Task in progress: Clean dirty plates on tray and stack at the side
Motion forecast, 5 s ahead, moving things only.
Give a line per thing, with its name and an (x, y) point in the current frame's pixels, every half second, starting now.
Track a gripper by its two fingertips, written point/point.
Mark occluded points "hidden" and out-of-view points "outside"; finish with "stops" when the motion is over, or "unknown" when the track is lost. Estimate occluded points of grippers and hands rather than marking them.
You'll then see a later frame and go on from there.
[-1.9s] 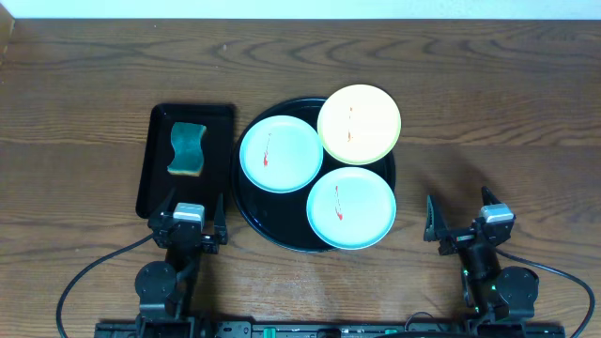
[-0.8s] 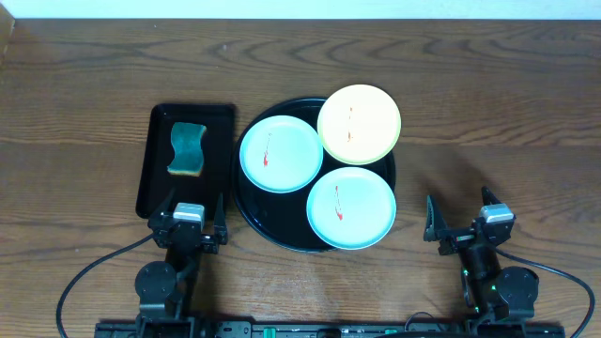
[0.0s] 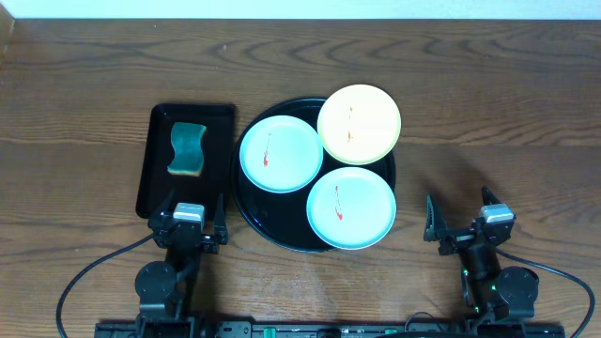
robot's left gripper: (176, 190)/(219, 195) (176, 190)/(219, 195) (168, 179)/(213, 181) (157, 134)/(204, 135) (150, 118)/(198, 116) (169, 119)/(212, 116) (160, 113)/(204, 111) (133, 114)/(178, 108) (143, 122)/(185, 117) (139, 117)/(182, 112) (142, 119)/(181, 115)
robot's right gripper: (431, 196)/(481, 188) (441, 189)/(494, 185) (449, 183)/(506, 178) (451, 140)/(512, 128) (427, 109)/(477, 90) (410, 97)/(452, 85) (347, 97)/(376, 97) (322, 130)/(338, 131) (311, 154)/(323, 154) (314, 153)/(319, 153) (316, 154)/(316, 154)

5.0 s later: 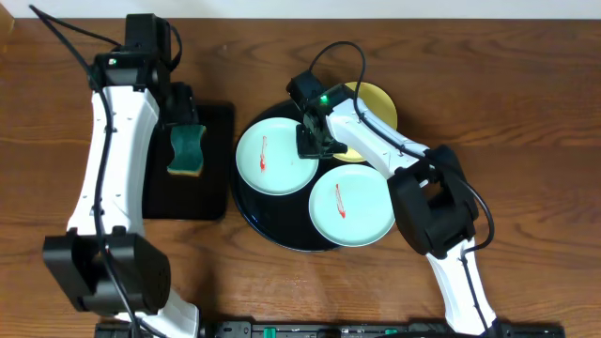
green and yellow sponge: (187, 149) (187, 149) (187, 149) (186, 149) (185, 147) (183, 142) (214, 134) (251, 142) (264, 133) (265, 132) (268, 128)
robot's left gripper: (142, 119)/(181, 115) (160, 133)/(190, 133) (172, 155)/(192, 156) (175, 153)/(199, 152) (179, 154)/(200, 154) (187, 152)/(189, 152) (212, 126)/(215, 126) (255, 146)/(257, 146) (263, 126)/(265, 126) (261, 144)/(264, 143) (272, 147)/(274, 147)

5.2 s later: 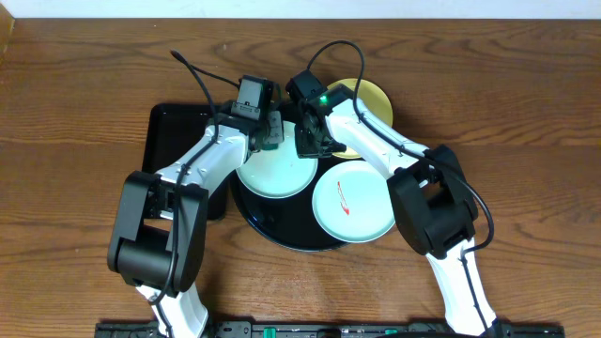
green and yellow sponge: (269, 127) (260, 141) (262, 128) (276, 132) (270, 133) (278, 150) (276, 134) (281, 142) (262, 135) (207, 126) (187, 130)
robot's left gripper: (265, 126)/(267, 126) (263, 146)/(265, 146) (248, 124)/(251, 123) (280, 136)/(283, 136) (250, 126)/(252, 126) (285, 155)/(288, 155) (257, 135)/(260, 134) (283, 157)/(286, 157) (252, 133)/(254, 133) (200, 118)/(203, 117) (179, 128)/(182, 127)
robot's right gripper: (315, 152)/(315, 152) (315, 152)/(315, 152) (315, 152)/(315, 152) (315, 152)/(315, 152) (315, 152)/(315, 152) (315, 152)/(315, 152) (315, 152)/(315, 152) (314, 152)/(314, 152) (314, 152)/(314, 152) (312, 152)/(312, 152) (310, 138)/(310, 138)

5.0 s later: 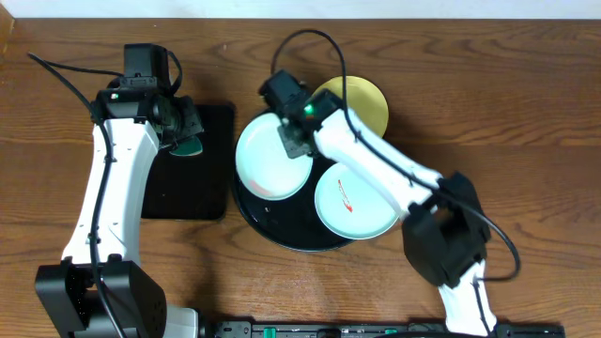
green and yellow sponge: (186, 131) (186, 129) (186, 129) (186, 128) (187, 128) (187, 128) (187, 128) (187, 128) (187, 128) (189, 129) (200, 128)
mint green plate: (274, 156) (293, 129) (319, 108) (374, 108) (430, 108) (458, 118) (445, 143) stops
mint green plate: (359, 198) (359, 198) (359, 198) (359, 198) (359, 198) (359, 198) (359, 198) (359, 198) (357, 199) (347, 200) (306, 185)
robot's left gripper: (179, 128)/(182, 127) (179, 126)/(182, 125) (179, 126)/(182, 125) (179, 126)/(182, 125) (179, 126)/(182, 125) (179, 125)/(182, 124) (179, 125)/(182, 124) (180, 126)/(182, 125) (181, 127)/(183, 126) (183, 127)/(185, 126) (191, 126)/(194, 125)
robot's right gripper: (309, 134)/(309, 134) (322, 106)/(322, 106) (328, 99)/(328, 99) (345, 91)/(345, 91) (502, 81)/(502, 81) (491, 144)/(491, 144) (470, 149)/(483, 157) (402, 161)/(420, 163) (388, 189)/(399, 188) (391, 190)/(391, 190) (331, 165)/(331, 165)

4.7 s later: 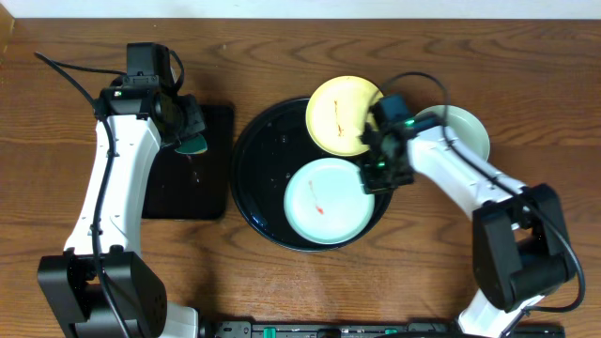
green and yellow sponge: (191, 129) (206, 127) (212, 126) (213, 126) (228, 144) (245, 154) (258, 151) (270, 146) (278, 149) (276, 155) (262, 155)
mint green plate: (329, 201) (290, 175) (279, 175) (277, 178) (278, 180) (277, 180) (277, 178) (276, 175) (276, 176) stops
robot's left gripper: (185, 127)/(188, 126) (202, 123)/(204, 123) (209, 121)/(211, 121) (209, 121)/(211, 120) (226, 134)/(229, 134) (245, 155)/(247, 154) (272, 177)/(274, 176) (280, 150)/(282, 150) (266, 153)/(268, 153) (283, 158)/(285, 158) (253, 160)/(255, 160)
robot's right gripper: (364, 186)/(364, 186) (326, 164)/(326, 164) (312, 169)/(327, 169) (310, 178)/(325, 178) (319, 178)/(319, 178) stops

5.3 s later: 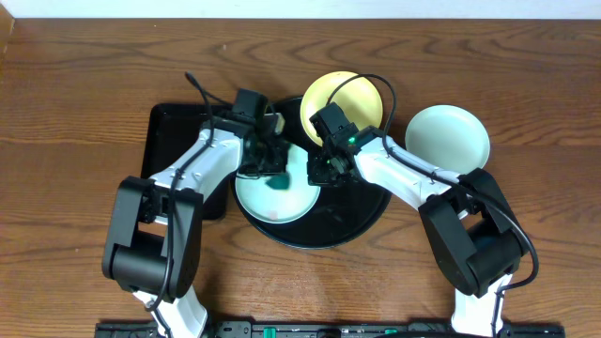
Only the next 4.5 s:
green and yellow sponge: (276, 160) (268, 148) (264, 154) (268, 148) (274, 162) (222, 119) (197, 118) stops
mint green plate: (277, 183) (277, 183) (277, 183) (277, 182) (278, 183) (280, 166) (296, 136) (305, 125) (295, 130) (286, 135)
robot's left gripper: (282, 166)/(284, 166) (258, 150)/(261, 150) (282, 163)/(284, 163) (252, 150)/(254, 150) (284, 172)/(287, 171) (201, 113)/(203, 112) (197, 118)/(200, 117) stops
robot's right gripper: (317, 177)/(317, 177) (317, 177)/(317, 177) (317, 177)/(317, 177) (317, 177)/(317, 177) (317, 177)/(317, 177) (320, 167)/(320, 167) (337, 119)/(337, 119) (352, 105)/(352, 105) (354, 99)/(354, 99) (322, 119)/(322, 119)

